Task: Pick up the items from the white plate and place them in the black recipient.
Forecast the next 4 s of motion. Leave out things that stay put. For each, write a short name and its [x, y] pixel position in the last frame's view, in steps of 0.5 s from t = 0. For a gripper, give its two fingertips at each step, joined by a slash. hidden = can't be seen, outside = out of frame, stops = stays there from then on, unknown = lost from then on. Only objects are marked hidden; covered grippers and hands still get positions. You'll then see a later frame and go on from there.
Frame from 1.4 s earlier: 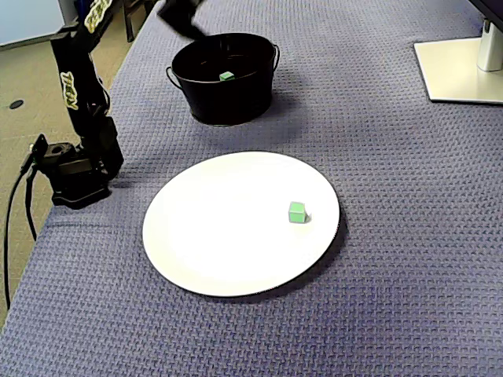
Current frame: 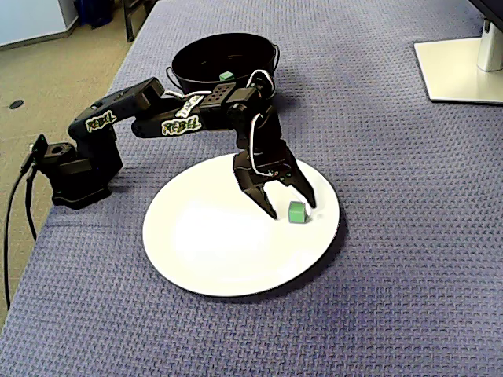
small green cube: [297, 212] [281, 196] hidden [209, 2] [234, 75] stops
gripper: [278, 219]/[301, 217] [279, 213]/[282, 212] [251, 20]/[252, 16] [213, 13]/[213, 11] [229, 73]/[235, 61] [205, 40]/[211, 20] [186, 121]/[186, 121] [160, 176]/[160, 176] [156, 179]/[156, 179]

